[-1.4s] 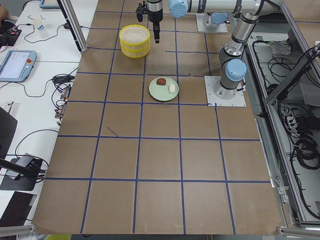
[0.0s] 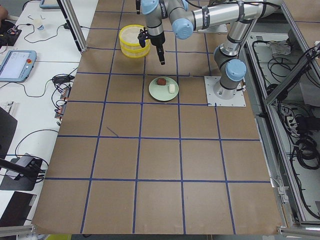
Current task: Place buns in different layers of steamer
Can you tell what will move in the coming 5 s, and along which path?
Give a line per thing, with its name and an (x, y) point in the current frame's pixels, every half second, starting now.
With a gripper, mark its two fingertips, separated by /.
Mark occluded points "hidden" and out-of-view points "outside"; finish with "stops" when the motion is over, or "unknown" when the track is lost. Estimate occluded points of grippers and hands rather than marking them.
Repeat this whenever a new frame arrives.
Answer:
white bun: (172, 89) (172, 89) (172, 89) (172, 89) (172, 89) (172, 89) (172, 89) (172, 89) (171, 88) (162, 78) (153, 67)
yellow steamer layer: (134, 37) (134, 37) (134, 37) (135, 37) (135, 36) (135, 32) (135, 19) (137, 12) (140, 5) stops
robot's left gripper: (163, 62)/(161, 52) (175, 79)/(171, 69) (181, 85)/(176, 76) (176, 88)/(173, 79) (171, 90)/(169, 81) (172, 90)/(170, 81) (173, 91)/(171, 82) (174, 91)/(172, 83) (174, 89)/(173, 86) (168, 85)/(168, 84) (155, 68)/(154, 67)
robot's right gripper: (139, 13)/(140, 7) (135, 29)/(136, 22) (135, 32)/(136, 26) (136, 31)/(136, 29) (136, 29)/(136, 28) (136, 27)/(136, 27) (136, 13)/(136, 12) outside outside outside outside

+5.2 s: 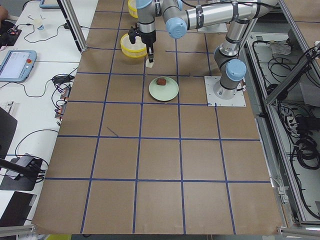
white bun: (150, 63) (144, 53) (139, 42) (140, 39) (144, 41) hidden hidden hidden hidden hidden hidden
yellow steamer layer: (142, 7) (142, 7) (142, 7) (142, 6) (140, 9) (137, 19) (134, 28) (134, 33) (134, 37) stops
robot's left gripper: (151, 60)/(151, 60) (141, 47)/(141, 47) (137, 39)/(137, 38) (137, 39)/(138, 36) (134, 42)/(135, 33) (139, 63)/(141, 53) (156, 81)/(156, 70) (153, 78)/(154, 68) (156, 81)/(157, 71) (159, 84)/(159, 74) (159, 83)/(159, 77)
robot's right gripper: outside outside outside outside outside (139, 6)/(139, 5) (139, 22)/(139, 21) (139, 28)/(140, 28) stops

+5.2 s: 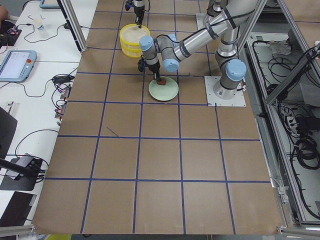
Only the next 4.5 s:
brown bun: (161, 82) (157, 74) (152, 67) (147, 57) (141, 40) (136, 30) (133, 33) (130, 36) (127, 38) (127, 38)
robot's left gripper: (159, 82)/(159, 79) (158, 80)/(158, 79) (155, 73)/(155, 72) (145, 56)/(145, 56) (140, 32)/(140, 32) (135, 27)/(135, 26) (132, 28)/(134, 20) (136, 40)/(137, 29) (156, 46)/(155, 35) (162, 47)/(160, 36)
robot's right gripper: (140, 29)/(140, 28) (139, 30)/(141, 27) (138, 19)/(142, 12) outside outside outside stops

